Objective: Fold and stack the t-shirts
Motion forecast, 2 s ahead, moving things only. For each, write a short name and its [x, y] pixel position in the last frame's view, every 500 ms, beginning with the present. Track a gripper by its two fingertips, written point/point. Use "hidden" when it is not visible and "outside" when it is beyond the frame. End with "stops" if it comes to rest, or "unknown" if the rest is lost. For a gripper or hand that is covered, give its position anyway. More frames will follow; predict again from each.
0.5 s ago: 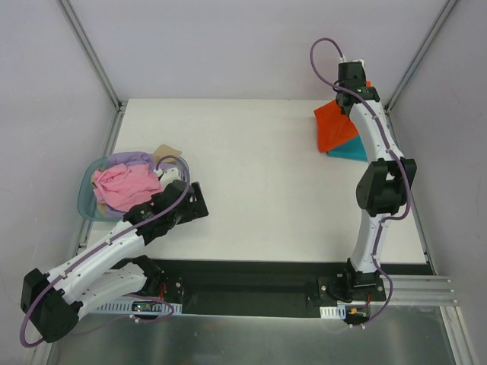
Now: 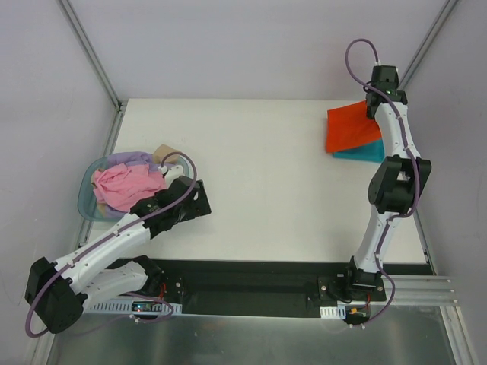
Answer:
folded orange t-shirt: [355, 125] [358, 136] stops
robot's left gripper: [180, 211]/[207, 205] [182, 210]/[208, 204] [183, 207]/[210, 201] [189, 204]/[215, 198] [194, 212]/[219, 208]
robot's right gripper: [382, 118]/[383, 118] [376, 145]/[396, 148] [374, 124]/[400, 130] [326, 155]/[353, 161] [316, 198]/[340, 205]

